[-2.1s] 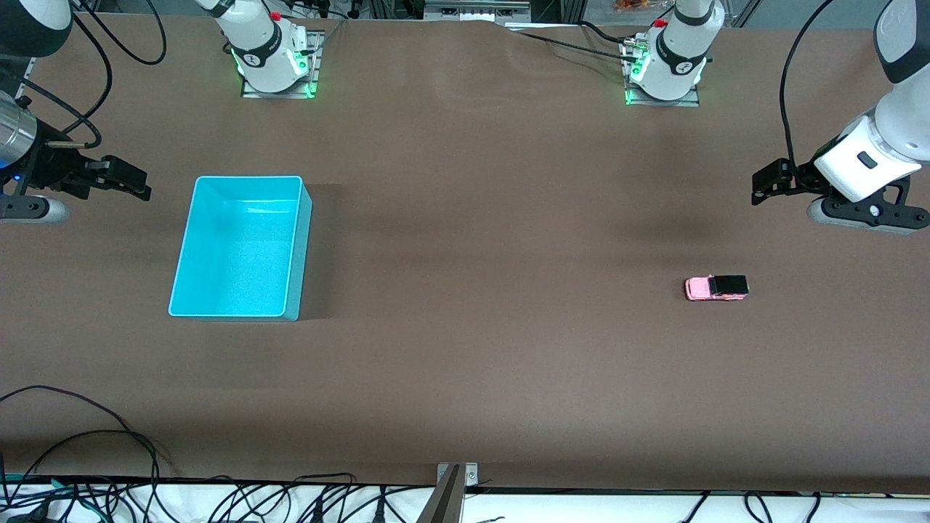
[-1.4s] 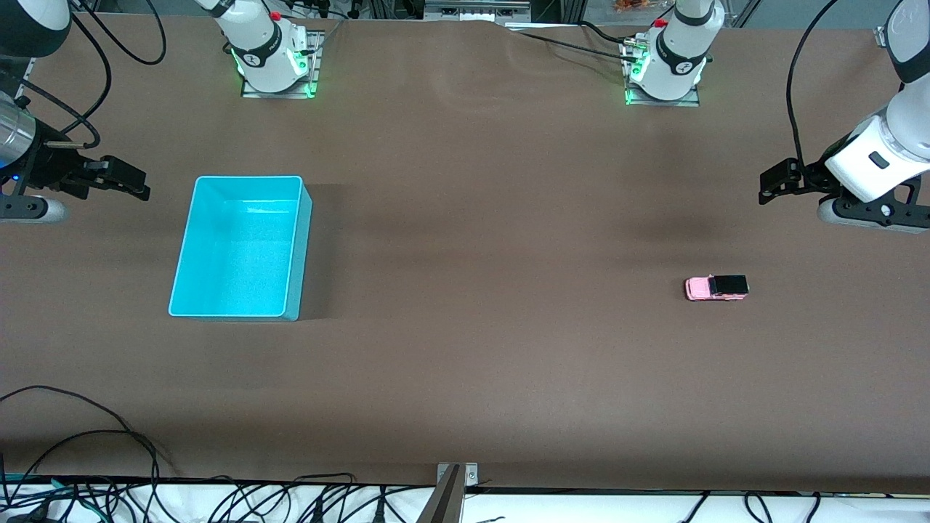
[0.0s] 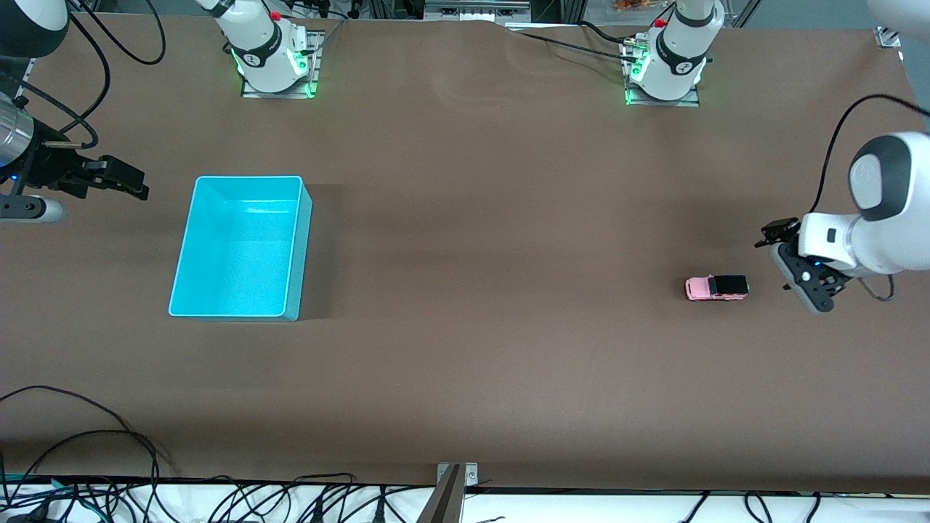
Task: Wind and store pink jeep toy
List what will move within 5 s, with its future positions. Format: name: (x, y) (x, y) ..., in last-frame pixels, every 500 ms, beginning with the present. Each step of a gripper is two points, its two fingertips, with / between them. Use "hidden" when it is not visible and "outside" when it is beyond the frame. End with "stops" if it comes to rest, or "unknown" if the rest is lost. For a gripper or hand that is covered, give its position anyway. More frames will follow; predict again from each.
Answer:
pink toy jeep: (716, 288) (716, 288) (716, 288) (716, 288) (716, 288) (734, 288) (755, 288) (770, 287) (778, 286) (785, 285) (771, 285)
robot's left gripper: (761, 245)/(787, 283) (750, 267)/(764, 306) (727, 268)/(740, 304) (720, 272)/(728, 303) (720, 279)/(725, 298) (718, 279)/(721, 298) (747, 279)/(752, 298) (790, 278)/(795, 297) (797, 278)/(801, 297) (797, 265)/(804, 298) (830, 257)/(839, 297)

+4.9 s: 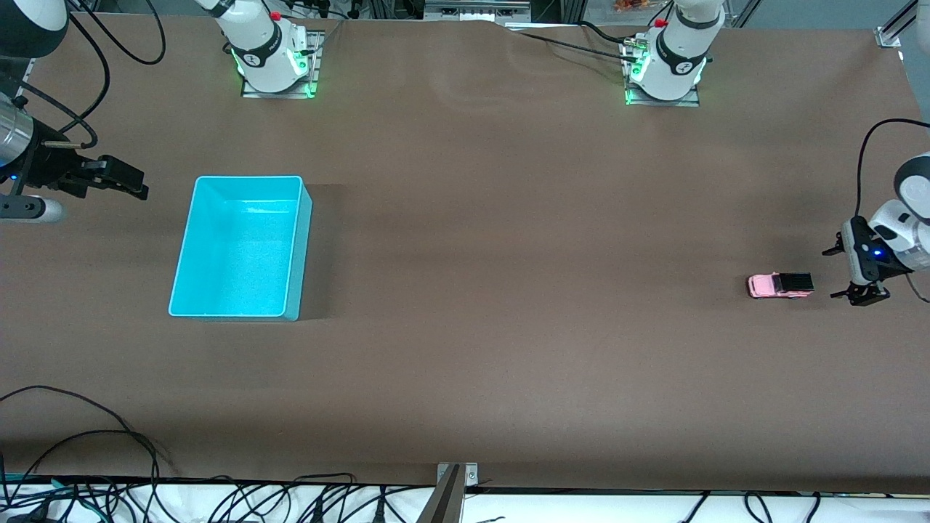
pink toy jeep: (780, 285) (741, 286) (669, 286) (578, 287) (483, 288) (394, 286) (337, 286) (328, 286) stops
robot's left gripper: (828, 257)/(836, 296) (823, 260)/(834, 302) (800, 254)/(816, 298) (786, 239)/(815, 280) (776, 234)/(816, 268) (775, 224)/(826, 251) (791, 220)/(850, 237) (808, 203)/(871, 217) (814, 173)/(880, 185) (806, 164)/(869, 175) (809, 149)/(873, 159)
robot's right gripper: (88, 192)/(143, 194) (88, 192)/(143, 194) (88, 192)/(143, 194) (88, 192)/(143, 194) (88, 192)/(143, 194) (87, 192)/(143, 194) (87, 192)/(142, 194) (87, 192)/(142, 194) (91, 192)/(147, 193) (148, 205)/(199, 180) (232, 240)/(252, 195)

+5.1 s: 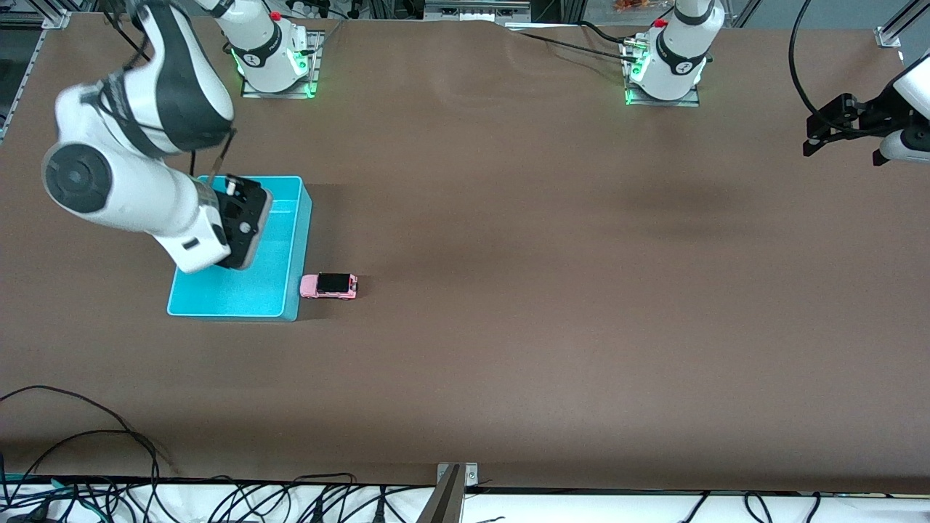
pink toy jeep: (328, 286) (328, 286) (328, 286) (328, 286) (329, 287) (331, 290) (288, 265) (214, 234) (239, 225) (249, 214) (254, 208)
robot's right gripper: (244, 251)/(260, 206) (303, 297)/(309, 255) (318, 310)/(321, 271) (323, 307)/(324, 270) (329, 297)/(329, 277) (327, 301)/(328, 280) (278, 274)/(282, 248) (207, 246)/(207, 220) (236, 236)/(234, 214) (246, 219)/(245, 199) (248, 226)/(247, 192)

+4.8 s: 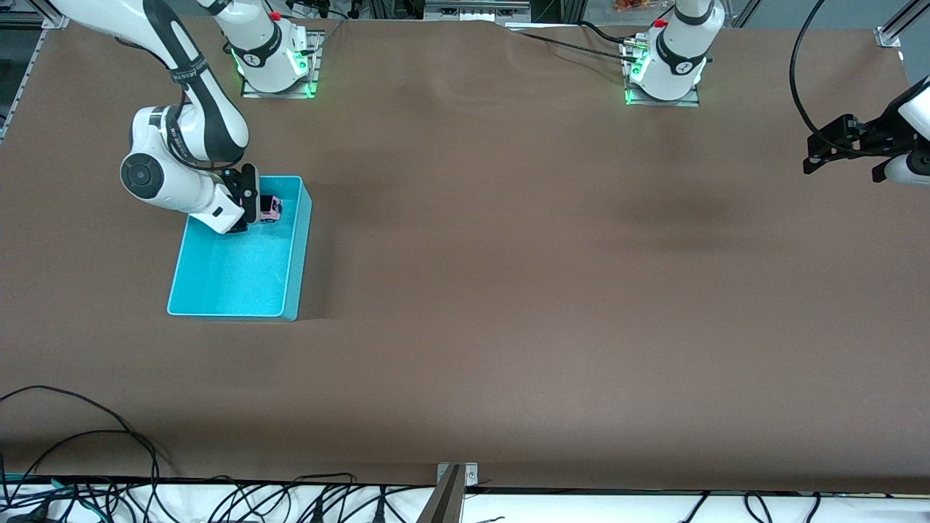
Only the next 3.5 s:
robot's right gripper: (250, 219)/(249, 196) (234, 243)/(235, 205) (170, 252)/(197, 212) (117, 241)/(169, 217) (103, 218)/(158, 216) (100, 212)/(155, 216) stops

